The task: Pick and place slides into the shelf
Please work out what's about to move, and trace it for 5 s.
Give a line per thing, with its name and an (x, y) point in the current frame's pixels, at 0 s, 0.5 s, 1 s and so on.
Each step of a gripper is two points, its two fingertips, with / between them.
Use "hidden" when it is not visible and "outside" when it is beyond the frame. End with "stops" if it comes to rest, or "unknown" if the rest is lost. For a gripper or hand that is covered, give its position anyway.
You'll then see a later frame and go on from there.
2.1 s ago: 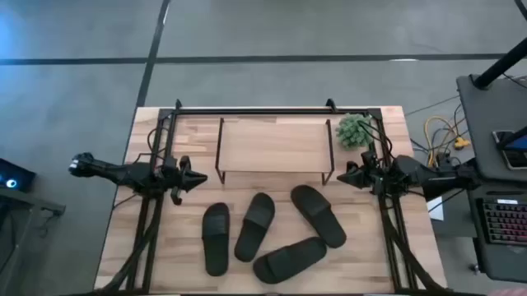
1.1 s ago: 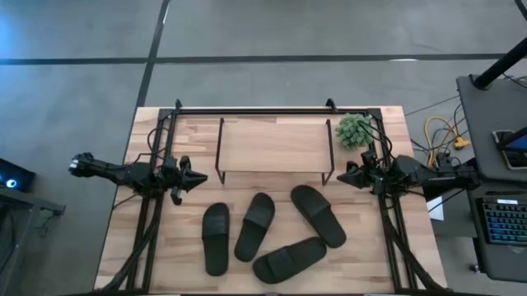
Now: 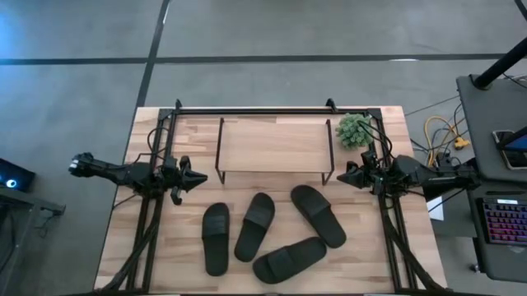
robot's left gripper: (207, 178)/(206, 179) (207, 178)/(206, 179) (207, 178)/(206, 179) (207, 178)/(206, 179) (207, 175)/(206, 176) (196, 169)/(196, 170) (191, 169)/(191, 170) (194, 172)/(194, 173) stops
robot's right gripper: (337, 178)/(337, 178) (337, 178)/(337, 178) (336, 173)/(336, 173) (335, 165)/(335, 165) (328, 169)/(328, 169) (333, 183)/(333, 183) (342, 199)/(343, 199) (339, 220)/(341, 220) (315, 220)/(324, 221) (307, 211)/(315, 212) (309, 210)/(309, 210)

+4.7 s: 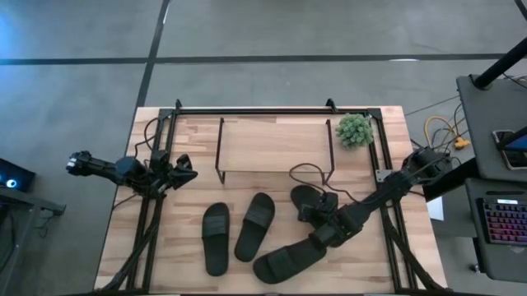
black slide sandal: (317, 215) (314, 201) (308, 176) (299, 151) (293, 149) stops
robot's left gripper: (198, 175)/(197, 175) (197, 174)/(197, 175) (198, 175)/(197, 175) (197, 174)/(197, 175) (197, 174)/(197, 175) (198, 174)/(197, 175) (198, 174)/(197, 175) (198, 174)/(197, 175) (198, 172)/(198, 173) (189, 157)/(188, 157) (196, 166)/(195, 166)
robot's right gripper: (307, 208)/(312, 209) (304, 218)/(304, 218) (298, 165)/(298, 165) (287, 136)/(288, 137) (284, 135)/(285, 137) (283, 135)/(284, 137) (280, 140)/(284, 143) (278, 153)/(283, 153) (308, 157)/(309, 156) (301, 163)/(301, 163) (305, 202)/(305, 202)

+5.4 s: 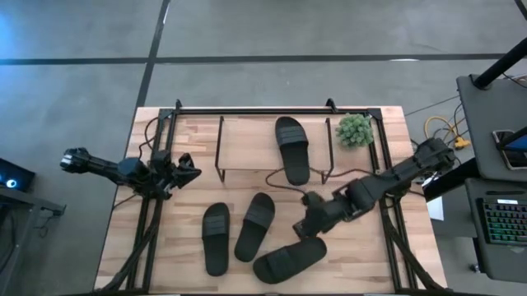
black slide sandal: (289, 261) (289, 261) (285, 265) (281, 270) (286, 230) (280, 209) (278, 208) (276, 207) (275, 206) (273, 204) (271, 202)
robot's left gripper: (202, 173)/(201, 173) (204, 183)/(203, 184) (203, 183)/(203, 184) (203, 184)/(203, 185) (199, 195)/(198, 196) (210, 207)/(209, 207) (237, 209)/(236, 211) (252, 208)/(252, 212) (254, 204)/(253, 208) (254, 199)/(254, 203) (255, 198)/(255, 199)
robot's right gripper: (300, 236)/(307, 232) (288, 260)/(296, 256) (280, 267)/(286, 264) (275, 270)/(275, 270) (278, 228)/(278, 228) (272, 210)/(272, 210) (267, 210)/(267, 210) stops

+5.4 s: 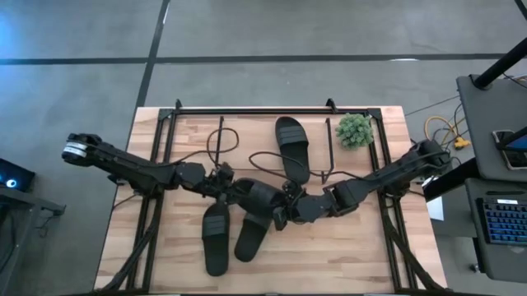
black slide sandal: (270, 201) (271, 188) (272, 175) (269, 165) (259, 159) (262, 159) stops
robot's left gripper: (250, 197)/(250, 197) (233, 177)/(233, 177) (237, 170)/(237, 170) (247, 173)/(247, 173) (257, 173)/(257, 173) (260, 166)/(260, 166) (258, 165)/(258, 165) (256, 159)/(256, 159) (249, 155)/(249, 155) (246, 186)/(246, 186) (257, 198)/(257, 198)
robot's right gripper: (265, 214)/(266, 213) (272, 216)/(272, 216) (269, 179)/(270, 179) (269, 150)/(269, 150) (254, 149)/(255, 149) (254, 158)/(254, 158) (256, 158)/(257, 158) (252, 167)/(260, 165) (313, 175)/(321, 172) (320, 179)/(320, 179) (308, 177)/(308, 177)

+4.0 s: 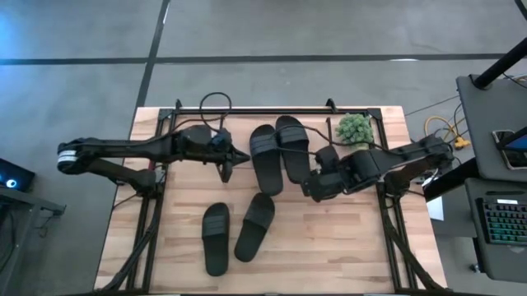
black slide sandal: (266, 160) (266, 160) (266, 160) (266, 157) (265, 155) (265, 151) (264, 145) (262, 141) stops
robot's left gripper: (249, 155)/(249, 155) (246, 186)/(246, 186) (257, 198)/(257, 198) (269, 207)/(269, 207) (277, 198)/(277, 198) (267, 182)/(267, 182) (263, 176)/(263, 176) (249, 166)/(249, 166) (233, 164)/(233, 164) (222, 160)/(222, 160) (197, 146)/(197, 146)
robot's right gripper: (313, 175)/(321, 172) (320, 179)/(320, 179) (308, 177)/(308, 177) (304, 181)/(304, 181) (311, 193)/(311, 193) (311, 192)/(311, 192) (311, 192)/(311, 192) (311, 191)/(311, 191) (312, 178)/(312, 178) (314, 160)/(314, 159) (315, 139)/(315, 139)

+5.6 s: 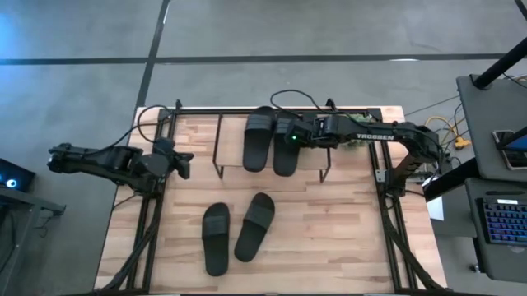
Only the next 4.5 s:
robot's left gripper: (194, 155)/(194, 155) (196, 157)/(196, 157) (210, 158)/(210, 158) (218, 162)/(218, 162) (220, 161)/(220, 161) (219, 173)/(219, 173) (230, 178)/(230, 178) (227, 172)/(227, 172) stops
robot's right gripper: (304, 138)/(304, 138) (310, 138)/(310, 138) (312, 144)/(312, 144) (311, 148)/(312, 148) (315, 156)/(316, 156) (319, 175)/(319, 175) (318, 176)/(319, 176) (304, 180)/(304, 180) (292, 182)/(292, 182) (288, 182)/(288, 182)

